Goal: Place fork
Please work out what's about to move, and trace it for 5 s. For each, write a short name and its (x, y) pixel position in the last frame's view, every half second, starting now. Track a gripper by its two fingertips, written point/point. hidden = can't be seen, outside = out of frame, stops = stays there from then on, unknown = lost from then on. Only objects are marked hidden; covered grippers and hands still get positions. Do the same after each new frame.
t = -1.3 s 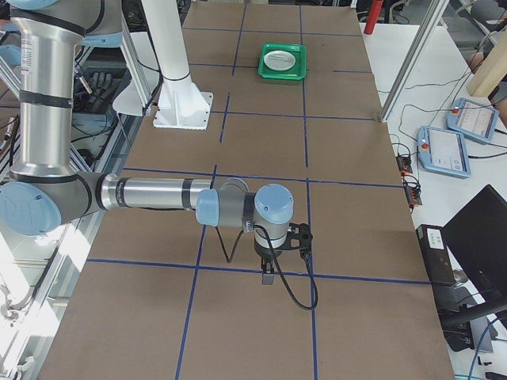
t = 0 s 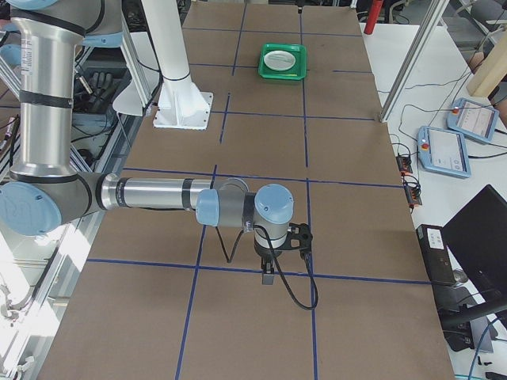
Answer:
pale plastic fork: (280, 60) (280, 60) (280, 60) (280, 60) (279, 58) (278, 56) (278, 53) (279, 48) stops
right gripper: (299, 13)/(299, 11) (291, 37)/(291, 34) (285, 52)/(285, 49) (281, 61)/(281, 58) (280, 60)/(280, 58) (278, 57)/(278, 55) (278, 53)/(278, 52) (279, 48)/(279, 47) (279, 48)/(280, 46) (284, 43)/(284, 41) (290, 36)/(290, 34)

